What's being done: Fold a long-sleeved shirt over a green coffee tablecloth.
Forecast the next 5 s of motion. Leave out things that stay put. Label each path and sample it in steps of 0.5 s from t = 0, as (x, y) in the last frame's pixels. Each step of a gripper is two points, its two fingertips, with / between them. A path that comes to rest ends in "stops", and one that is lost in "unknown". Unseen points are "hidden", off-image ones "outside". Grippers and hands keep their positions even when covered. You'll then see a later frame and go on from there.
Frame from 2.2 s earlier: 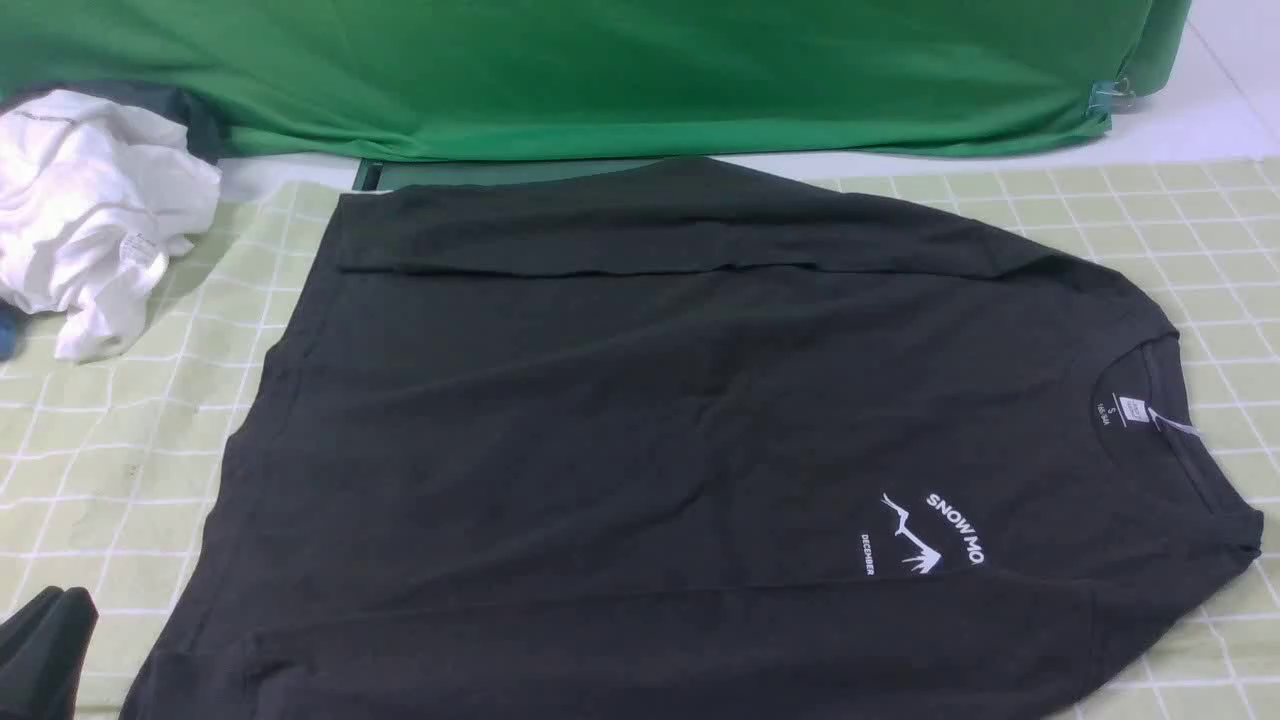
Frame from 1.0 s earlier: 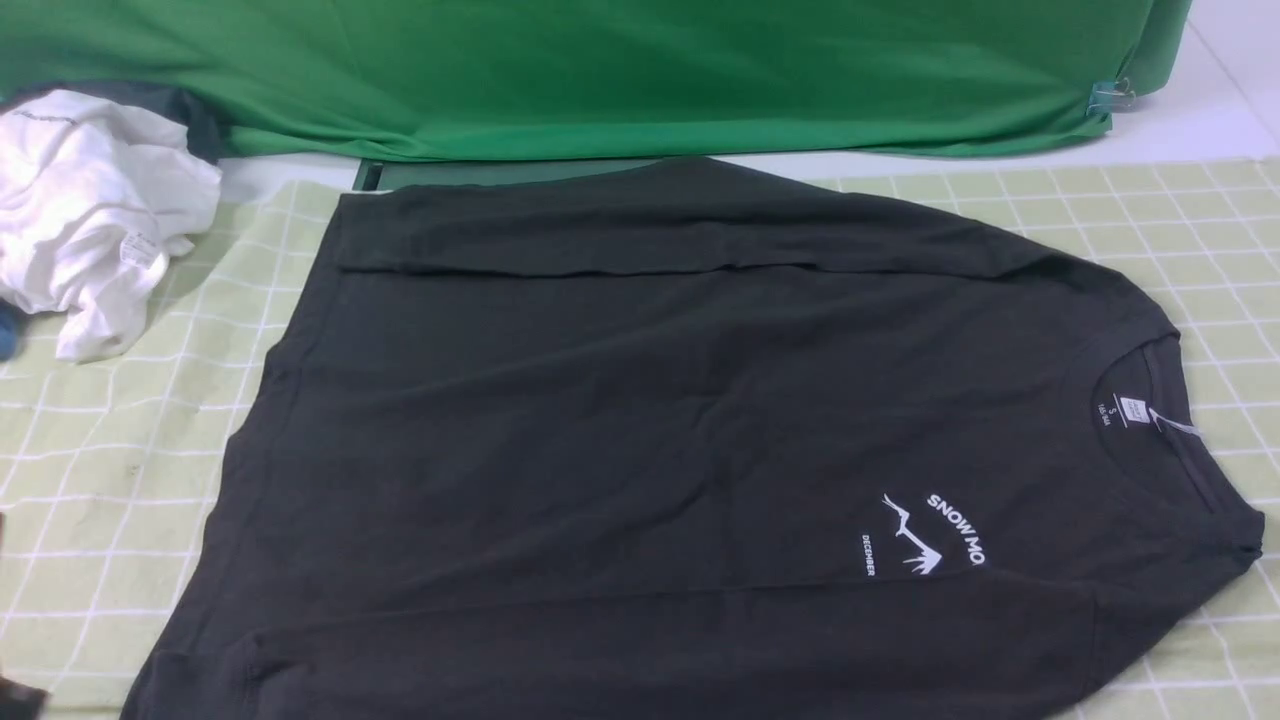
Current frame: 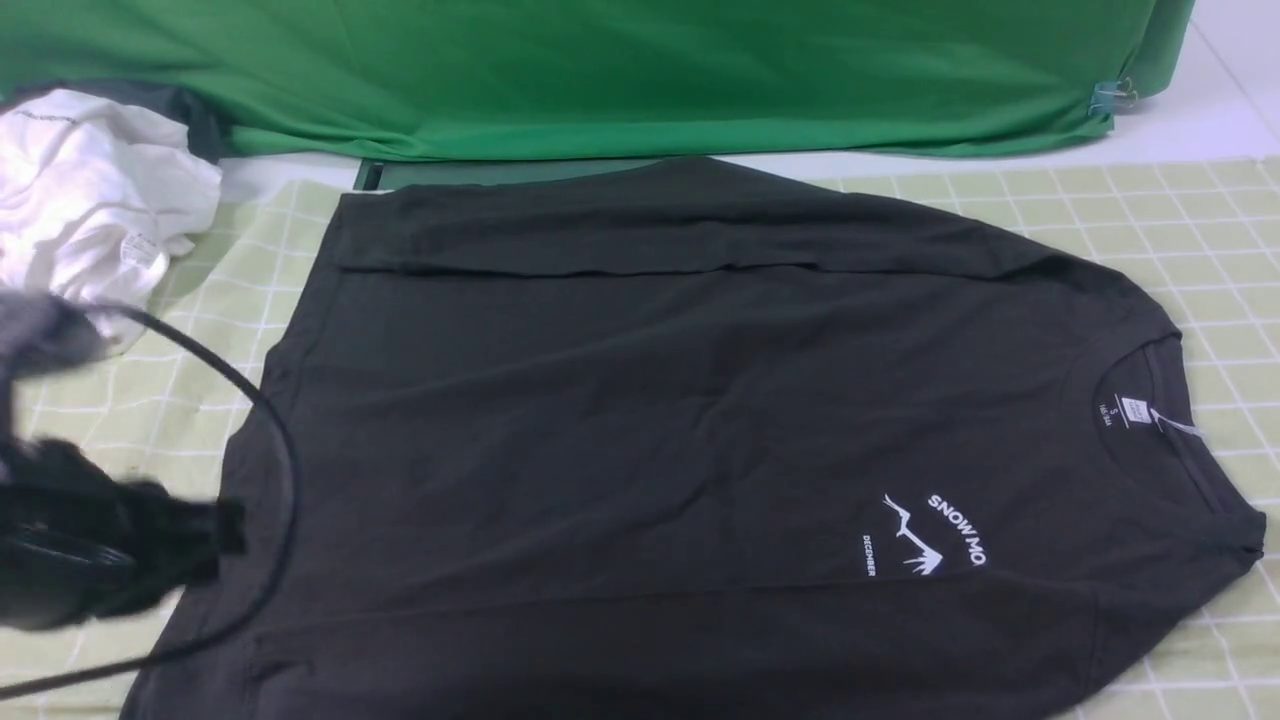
black long-sleeved shirt: (664, 456) (664, 456) (664, 456) (664, 456) (664, 456) (664, 456) (663, 456) (648, 446) stops
robot's left gripper: (195, 550)/(201, 549) (167, 663)/(177, 663) (145, 643)/(212, 643) (140, 641)/(207, 640) (138, 642)/(213, 640) (166, 673)/(215, 670) (174, 657)/(177, 657) (211, 349)/(214, 349) (270, 243)/(273, 243) (257, 271)/(305, 277) (249, 303)/(250, 303)
robot's right gripper: outside outside outside outside outside outside outside outside outside (1255, 500)/(1273, 495) (982, 606)/(1012, 564)

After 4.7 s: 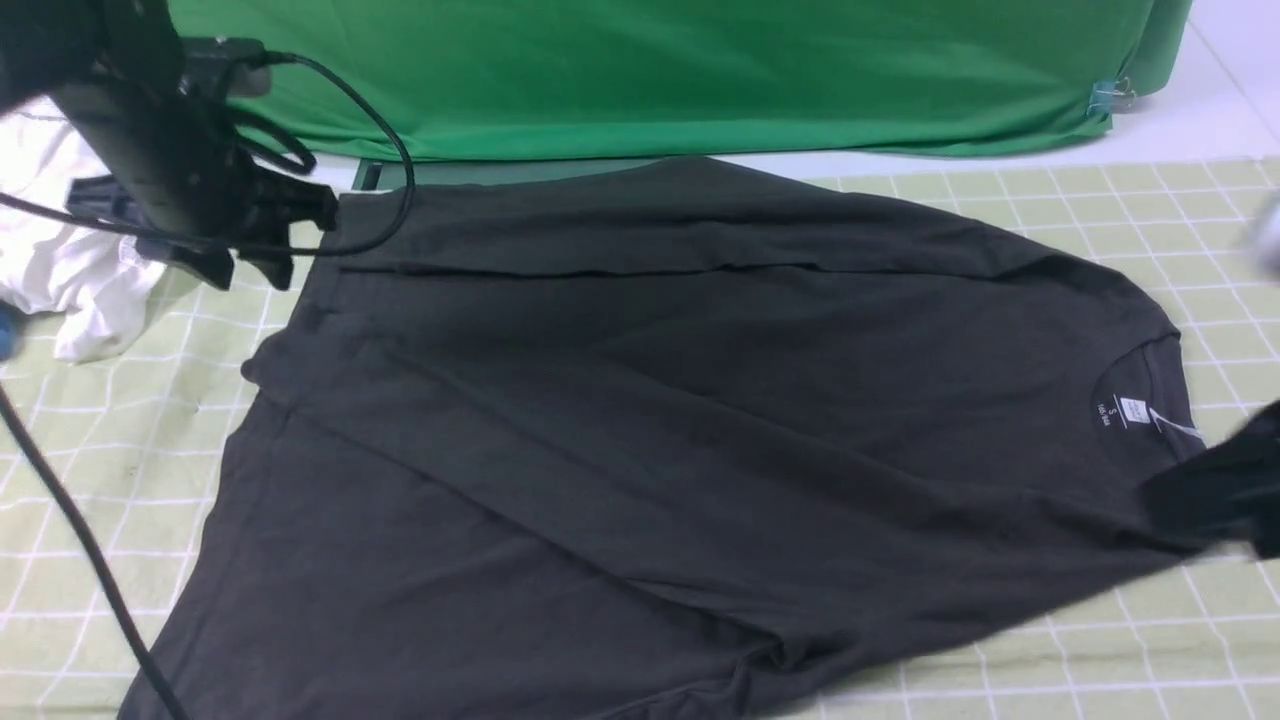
black long-sleeved shirt: (644, 440) (644, 440) (644, 443) (662, 458) (692, 481) (697, 483) (702, 485) (704, 486) (704, 486) (704, 484) (704, 495)
robot's left gripper: (234, 274)/(279, 276) (257, 415)/(257, 415) (226, 545)/(226, 545) (212, 559)/(213, 559) (213, 543)/(215, 542) (299, 292)/(301, 291) (344, 262)/(382, 258) (351, 295)/(400, 292) (369, 291)/(371, 290) (387, 246)/(389, 246) (283, 402)/(285, 402)
robot's right gripper: (1140, 510)/(1157, 500) (868, 633)/(903, 568) (826, 664)/(850, 616) (869, 680)/(872, 676) outside outside (1132, 574)/(1132, 574) (1136, 575)/(1136, 575) (1135, 572)/(1135, 572) (1176, 502)/(1176, 502) (1180, 440)/(1180, 440)

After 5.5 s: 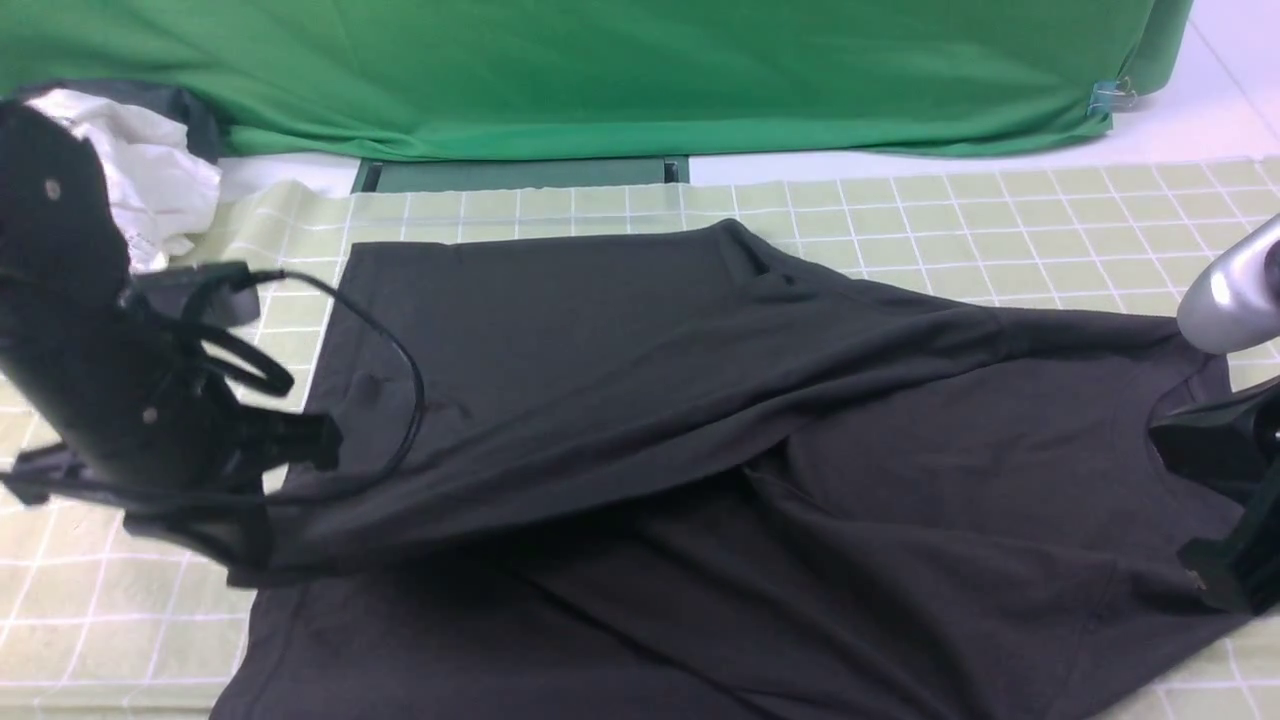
black long-sleeved shirt: (704, 506) (704, 507) (704, 508) (704, 508) (695, 515) (692, 518) (695, 486) (700, 432) (705, 404) (709, 377) (712, 360)
robot's left gripper: (248, 547)/(252, 547) (216, 662)/(286, 655) outside outside outside outside outside (183, 442)/(185, 441) (275, 274)/(276, 274) (308, 253)/(314, 252) (216, 164)/(273, 158)
robot's right gripper: (1175, 441)/(1175, 441) (1166, 441)/(1167, 440) (1159, 435)/(1162, 433) (1176, 558)/(1180, 555) outside/(1076, 678) outside outside (944, 504)/(946, 500) (873, 267)/(876, 263) (841, 245)/(848, 237) (873, 173)/(905, 140)

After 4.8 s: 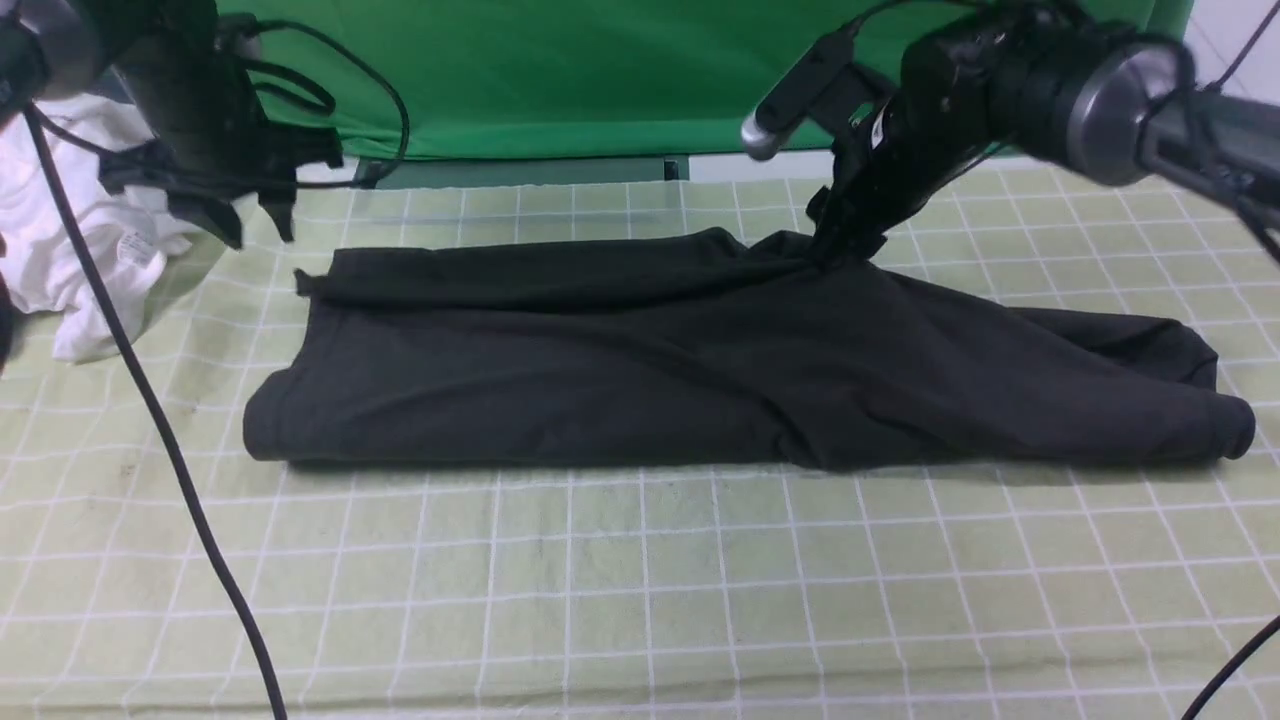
robot's left gripper: (245, 232)/(288, 227) (400, 151)/(405, 150) (621, 311)/(621, 311) (583, 242)/(584, 242) (501, 184)/(503, 184) (454, 404)/(456, 404) (449, 450)/(450, 450) (449, 450)/(450, 450) (449, 451)/(450, 451) (435, 437)/(437, 437) (281, 412)/(283, 412)
robot's right gripper: (830, 238)/(863, 200) (982, 104)/(985, 102) (1010, 117)/(1012, 115) (998, 133)/(1000, 132) (1154, 193)/(1157, 192) (1148, 333)/(1195, 324) (1100, 386)/(1141, 378) (1152, 329)/(1156, 327) (1162, 294)/(1170, 291) (1195, 250)/(1242, 237) (1266, 286)/(1266, 285)

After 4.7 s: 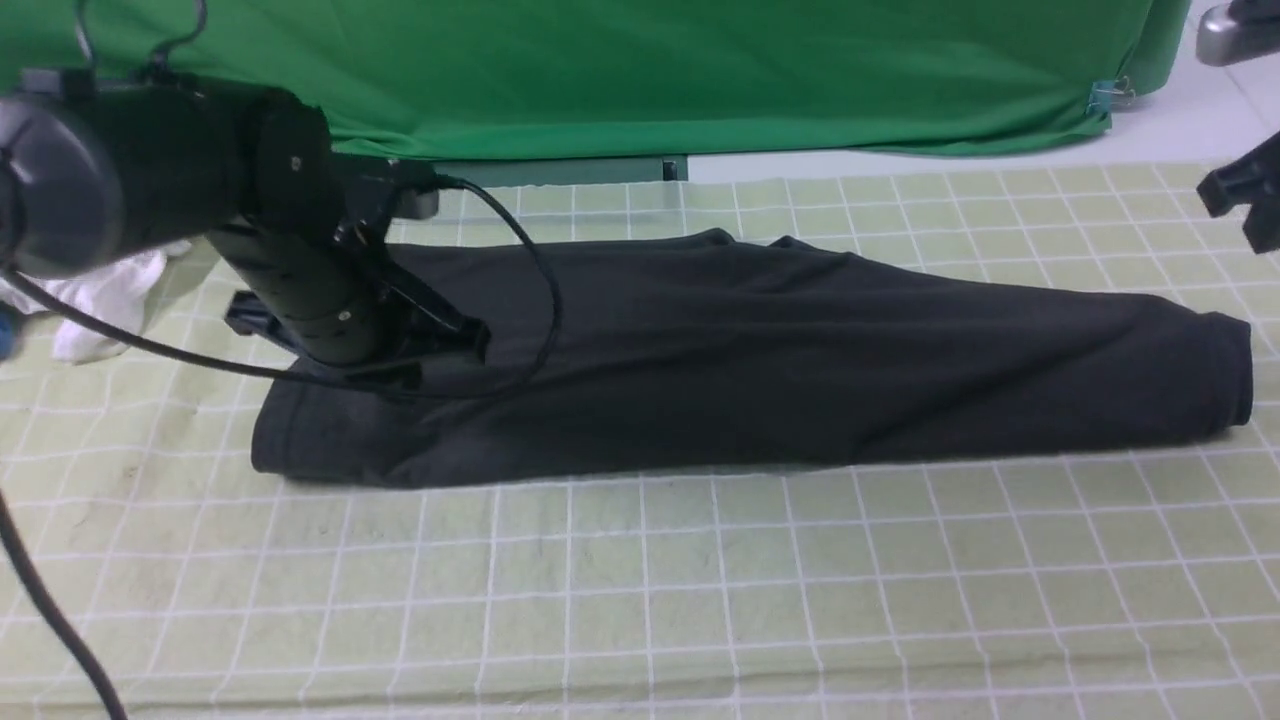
black long-sleeved shirt: (720, 362) (720, 362) (720, 362) (708, 368) (688, 378) (650, 392) (568, 424) (589, 425) (611, 427) (632, 428) (678, 421)
robot's left gripper: (405, 389)/(407, 390) (268, 419)/(280, 419) (250, 423)/(350, 422) (308, 474)/(317, 474) (261, 447)/(270, 449) (225, 480)/(234, 481) (102, 509)/(113, 509) outside/(91, 497) (56, 346)/(61, 346) (21, 327)/(23, 327) (55, 321)/(57, 321)
robot's right gripper: (1259, 238)/(1264, 237) (1230, 282)/(1231, 282) (1214, 276)/(1215, 275) (1233, 295)/(1239, 293) (1230, 352)/outside (1204, 397)/(1208, 397) (1235, 435)/(1237, 435) (1033, 368)/(1117, 353) (1011, 425)/(1076, 412) (1113, 394)/(1121, 392) (1190, 279)/(1199, 279)

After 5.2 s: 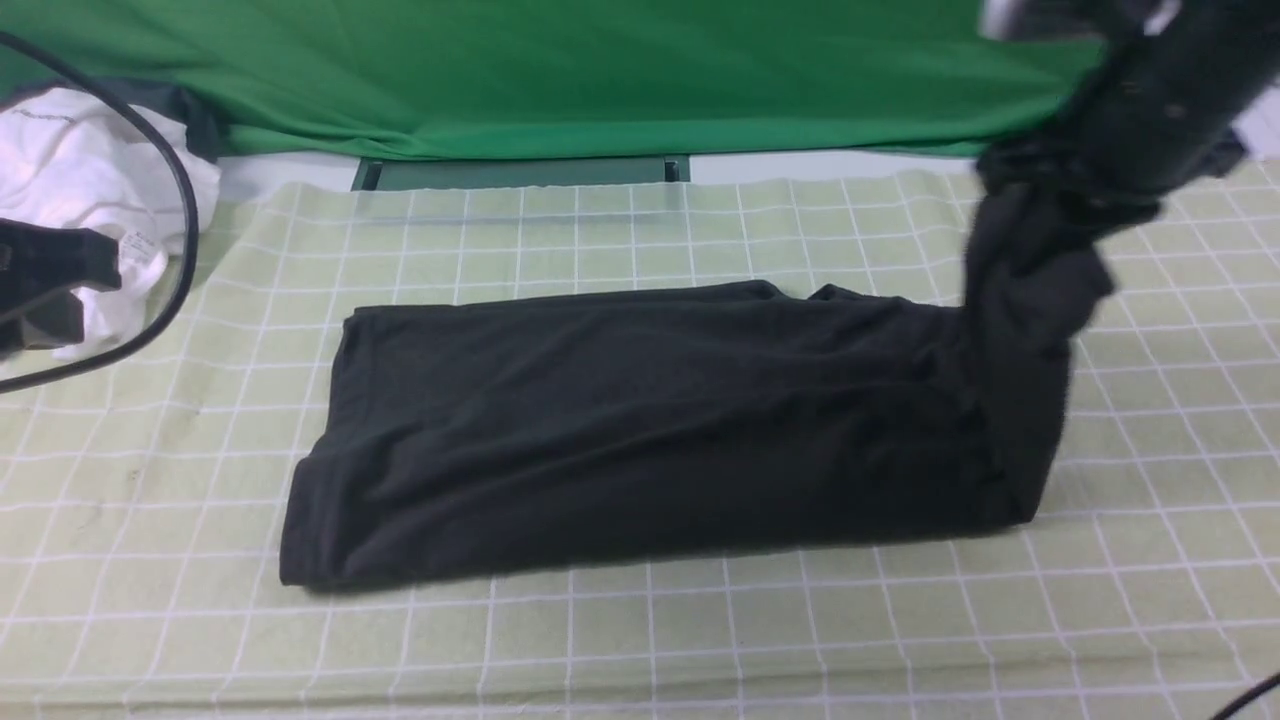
black long-sleeved shirt: (696, 418) (590, 426) (568, 436) stops
robot's left gripper: (60, 320)/(62, 320) (63, 319)/(65, 319) (84, 317)/(86, 316) (96, 349)/(98, 349) (341, 376)/(342, 376) (457, 479)/(458, 479) (333, 474)/(335, 474) (355, 378)/(357, 378) (406, 518)/(408, 518) (373, 560)/(375, 560) (243, 385)/(245, 385)
robot's right gripper: (1007, 257)/(1016, 256) (585, 280)/(595, 279) (393, 415)/(425, 411) (390, 308)/(458, 290) (733, 186)/(736, 185) (775, 169)/(775, 169) (769, 330)/(769, 330) (756, 380)/(756, 379) (770, 410)/(770, 410) (808, 510)/(809, 510) (915, 159)/(916, 158)

